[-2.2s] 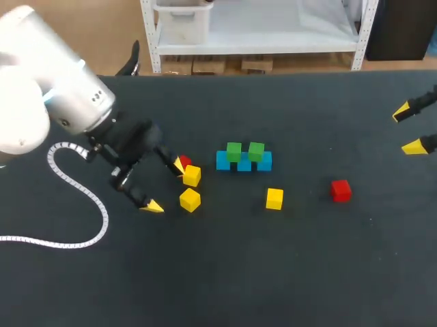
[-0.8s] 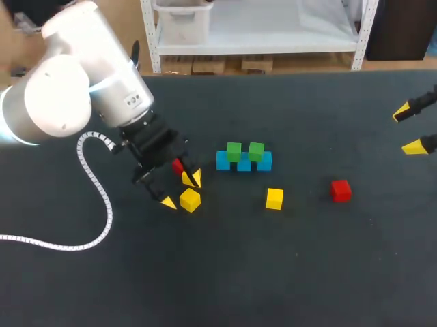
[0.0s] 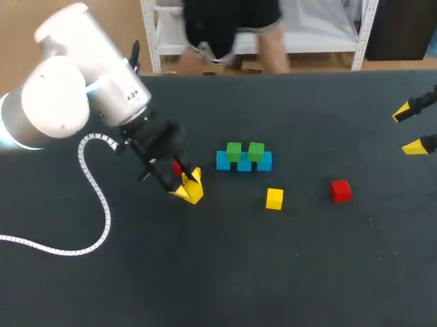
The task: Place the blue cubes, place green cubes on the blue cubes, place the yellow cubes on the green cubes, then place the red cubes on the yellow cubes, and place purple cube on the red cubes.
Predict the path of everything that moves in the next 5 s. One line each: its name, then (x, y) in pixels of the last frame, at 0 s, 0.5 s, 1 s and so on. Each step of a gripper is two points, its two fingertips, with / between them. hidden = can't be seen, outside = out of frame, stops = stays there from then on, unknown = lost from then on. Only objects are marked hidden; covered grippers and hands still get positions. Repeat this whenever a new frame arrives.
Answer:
yellow cube: (193, 193) (199, 159) (222, 148) (239, 140) (243, 137) (243, 140) stops
robot's left gripper: (198, 186)/(189, 196) (201, 151)/(197, 163) (222, 138)/(221, 150) (241, 133)/(240, 144) (243, 129)/(243, 140) (245, 134)/(244, 144) (244, 134)/(243, 144) (246, 134)/(245, 144) (245, 133)/(244, 143) (244, 133)/(244, 143) (246, 132)/(244, 147)

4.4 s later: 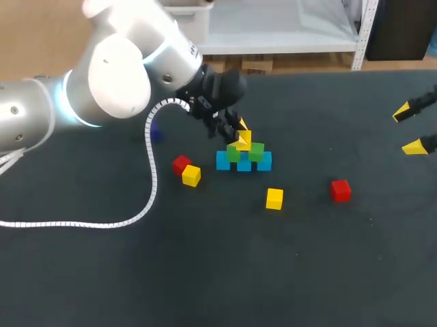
yellow cube: (191, 176) (191, 176) (191, 176) (191, 176) (191, 176) (191, 176) (191, 176) (191, 176) (190, 179) (190, 178) (196, 162)
robot's left gripper: (245, 133)/(244, 143) (245, 133)/(244, 146) (245, 123)/(243, 151) (218, 130)/(212, 161) (204, 155)/(190, 187) (201, 161)/(187, 192) (196, 166)/(183, 194) (193, 166)/(182, 194) (193, 171)/(187, 185) (193, 171)/(189, 181) (198, 154)/(195, 165)

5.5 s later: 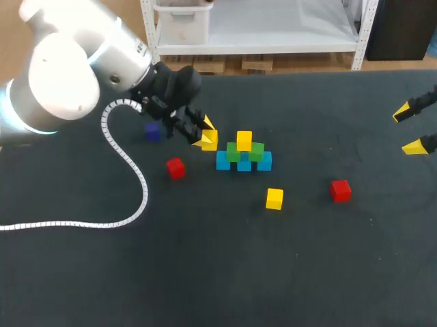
yellow cube: (210, 140) (221, 136) (224, 136) (226, 138) (227, 140) stops
robot's left gripper: (210, 132)/(208, 143) (222, 128)/(221, 138) (225, 129)/(224, 138) (227, 130)/(226, 140) (228, 132)/(228, 142) (230, 132)/(229, 142) (231, 133)/(230, 143) (229, 122)/(227, 149) (193, 126)/(190, 154) (155, 131)/(148, 161) (146, 125)/(136, 155)

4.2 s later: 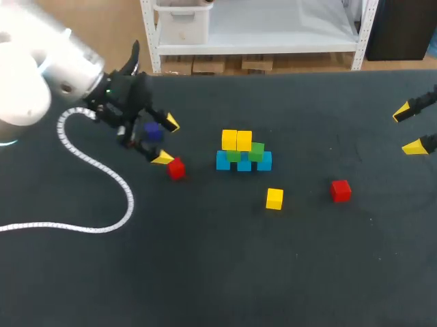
yellow cube: (274, 199) (274, 199) (274, 199) (274, 199) (274, 199) (274, 199) (274, 199) (277, 195) (279, 191) (280, 185) (274, 169)
robot's left gripper: (176, 130)/(171, 159) (150, 129)/(141, 160) (146, 124)/(135, 154) stops
robot's right gripper: (404, 149)/(395, 120) (404, 149)/(395, 120) (403, 151)/(394, 121) (371, 177)/(364, 144) (329, 201)/(328, 165) (300, 208)/(302, 173) (277, 212)/(281, 179) (278, 212)/(282, 178) (279, 203)/(280, 189) (288, 186)/(290, 174) (295, 150)/(297, 138)

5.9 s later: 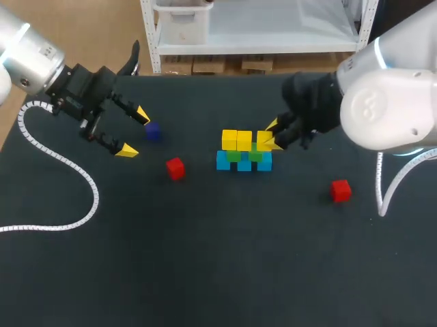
robot's right gripper: (269, 144)/(270, 133) (266, 145)/(268, 134) (266, 146)/(267, 135) (264, 145)/(266, 135) (264, 145)/(265, 135) (264, 145)/(265, 134) (264, 144)/(265, 134) (263, 149)/(265, 130) (284, 151)/(284, 121) (352, 165)/(341, 133) (358, 197)/(346, 163)

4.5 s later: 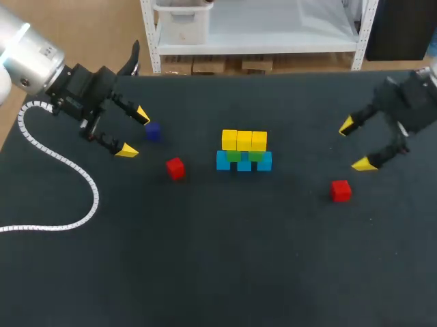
red cube: (341, 191) (341, 191) (341, 191) (341, 191) (341, 191) (325, 154) (305, 123) (275, 120) (259, 125) (255, 129) (253, 131)
robot's right gripper: (352, 165)/(341, 133) (358, 197)/(346, 163) (356, 204)/(342, 170) (347, 200)/(337, 176) (345, 195)/(341, 184) (339, 156)/(338, 145) (309, 126)/(308, 115) (277, 125)/(276, 115) (260, 131)/(260, 121) (255, 135)/(255, 125) (254, 134)/(255, 124)

